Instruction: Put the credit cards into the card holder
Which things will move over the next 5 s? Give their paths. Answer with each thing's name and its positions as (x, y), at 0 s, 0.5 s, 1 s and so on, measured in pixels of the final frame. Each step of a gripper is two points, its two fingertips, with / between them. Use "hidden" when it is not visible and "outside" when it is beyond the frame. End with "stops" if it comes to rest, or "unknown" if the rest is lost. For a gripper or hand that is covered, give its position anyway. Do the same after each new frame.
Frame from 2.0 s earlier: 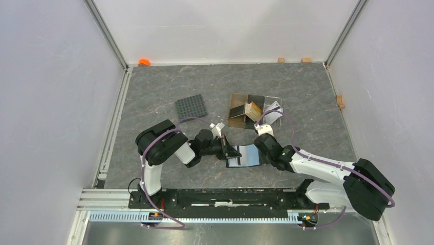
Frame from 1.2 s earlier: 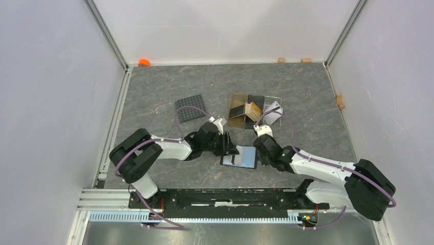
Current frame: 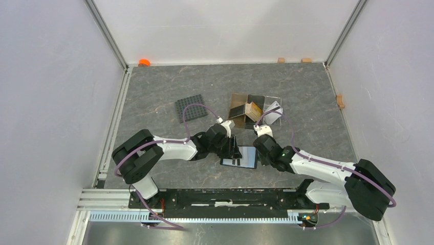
robot's left gripper: (236, 156)/(241, 156) (238, 153)/(244, 154) (244, 154)/(248, 155) (241, 157)/(247, 158) (220, 159)/(230, 160) (218, 162)/(226, 162) (221, 160)/(226, 160) (223, 159)/(226, 159) (224, 160)/(227, 160) (217, 159)/(222, 159) (208, 156)/(215, 155)
robot's right gripper: (263, 157)/(263, 157) (263, 157)/(263, 157) (263, 157)/(263, 157) (264, 158)/(265, 157) (252, 155)/(261, 153) (250, 164)/(255, 163) (249, 163)/(253, 163) (248, 163)/(250, 162) (240, 163)/(243, 162) (234, 165)/(240, 163) (236, 160)/(243, 158)

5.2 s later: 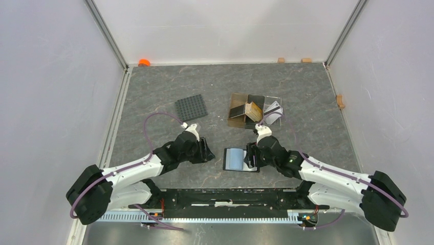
silver credit card with black stripe: (273, 112) (273, 112) (273, 112) (273, 112) (273, 112) (273, 112) (275, 111) (275, 107) (255, 116) (230, 152) (224, 165)
robot's left gripper: (207, 157)/(214, 156) (201, 143)/(216, 143) (202, 112)/(218, 114) (216, 111)/(230, 111) (222, 116)/(230, 117) (225, 116)/(229, 116) (225, 116)/(229, 116) (218, 115)/(229, 116) (211, 105)/(224, 109) (215, 149)/(222, 158) (221, 166)/(221, 166)
robot's right gripper: (245, 160)/(256, 156) (256, 142)/(273, 139) (270, 116)/(288, 114) (274, 116)/(289, 115) (279, 112)/(290, 112) (283, 111)/(288, 111) (283, 111)/(283, 111) (288, 106)/(288, 106) (260, 114)/(260, 114) (236, 153)/(236, 153) (233, 158)/(233, 158)

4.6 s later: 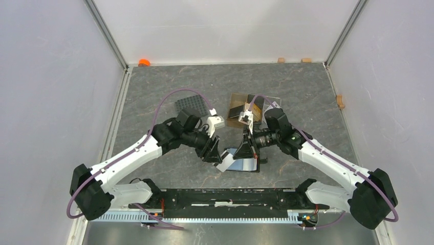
silver credit card with black stripe: (225, 162) (223, 166) (228, 157) (235, 154) (247, 162) (250, 164) (250, 162) (249, 160) (248, 160) stops
robot's left gripper: (218, 155)/(222, 161) (221, 167)/(221, 167) (224, 157)/(224, 157) (222, 156)/(228, 160) (216, 164)/(227, 165) (219, 162)/(229, 163) (219, 159)/(228, 159) stops
robot's right gripper: (234, 157)/(234, 157) (233, 159)/(233, 154) (232, 160)/(234, 154) (234, 155)/(234, 155) (251, 164)/(251, 164) (250, 168)/(250, 168) (250, 162)/(250, 162) (249, 160)/(249, 160) (247, 162)/(247, 162) stops

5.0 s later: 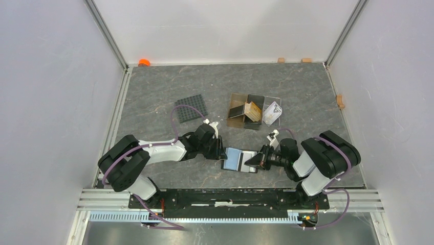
robot's right gripper: (245, 163)/(245, 163) (243, 161)/(243, 161) (243, 160)/(243, 160) (245, 160)/(245, 160) (245, 160)/(245, 160) (242, 160)/(242, 160) (245, 162)/(245, 162) (245, 162)/(245, 162) (241, 162)/(241, 162) (238, 161)/(238, 161) (241, 153)/(248, 153)

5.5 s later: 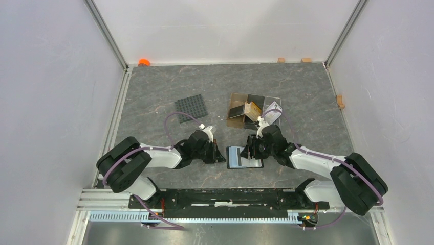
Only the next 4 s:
black card holder with clear sleeves: (245, 157) (245, 157) (245, 156) (244, 156) (244, 156) (244, 155) (245, 154) (233, 160) (214, 166)
silver credit card with black stripe: (243, 157) (240, 157) (239, 157) (239, 157) (239, 156) (239, 156) (240, 156) (228, 160) (209, 167)
robot's left gripper: (225, 160)/(225, 160) (227, 160)/(227, 160) (227, 160)/(227, 160) (211, 158)/(224, 158) (194, 123)/(211, 128) (189, 129)/(205, 134) (188, 130)/(205, 134) (190, 132)/(206, 136) (190, 151)/(205, 152)
robot's right gripper: (241, 155)/(248, 154) (236, 157)/(244, 156) (234, 157)/(244, 155) (248, 140)/(266, 136) (266, 144)/(283, 143) (265, 150)/(270, 150) (267, 144)/(267, 144) (244, 151)/(244, 151) (230, 160)/(230, 160)

